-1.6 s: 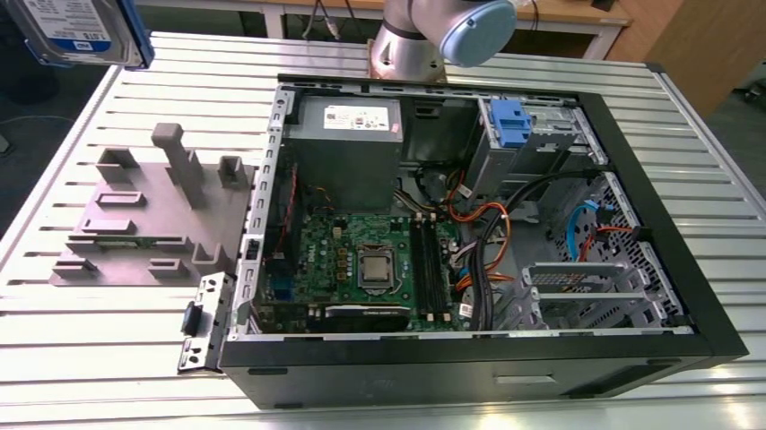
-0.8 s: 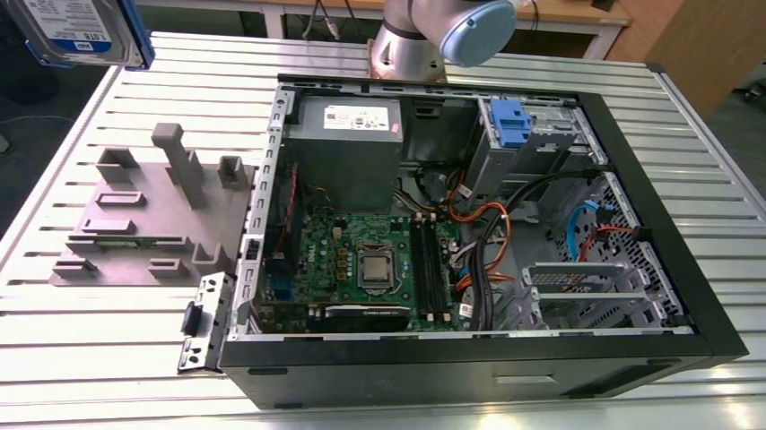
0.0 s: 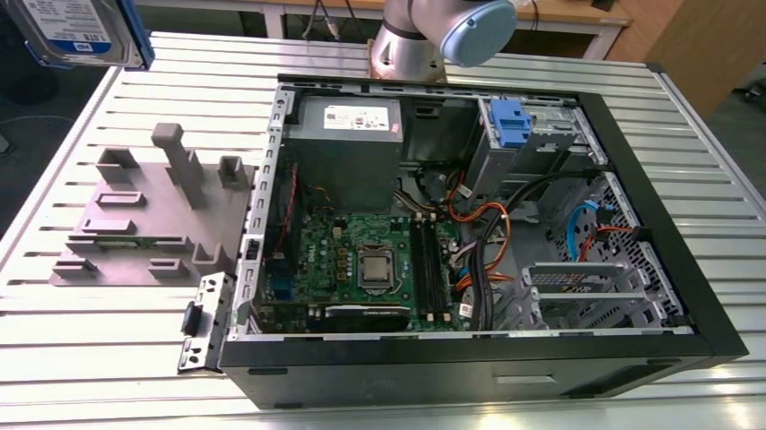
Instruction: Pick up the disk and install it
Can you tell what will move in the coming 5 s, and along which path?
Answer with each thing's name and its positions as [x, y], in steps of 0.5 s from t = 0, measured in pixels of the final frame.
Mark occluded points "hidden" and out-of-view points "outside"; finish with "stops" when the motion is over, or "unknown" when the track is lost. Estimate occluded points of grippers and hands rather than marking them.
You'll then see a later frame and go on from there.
hard disk in blue caddy: [75, 19] [78, 20] [80, 21] [79, 21] [78, 22] [79, 23] [82, 23] [86, 24] [88, 25] stops

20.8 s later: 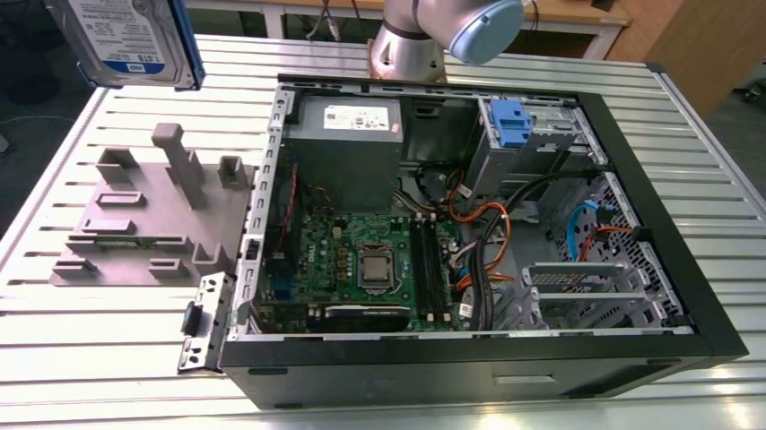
hard disk in blue caddy: [127, 35] [130, 35] [133, 36] [135, 36] [137, 36] [139, 36] [141, 36] stops

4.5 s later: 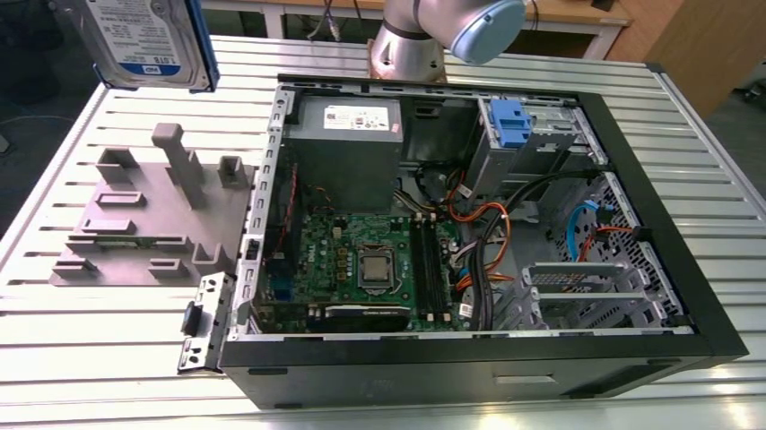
hard disk in blue caddy: [142, 36] [146, 37] [154, 39] [157, 40] [157, 42] [157, 42] [158, 42] [159, 42] stops

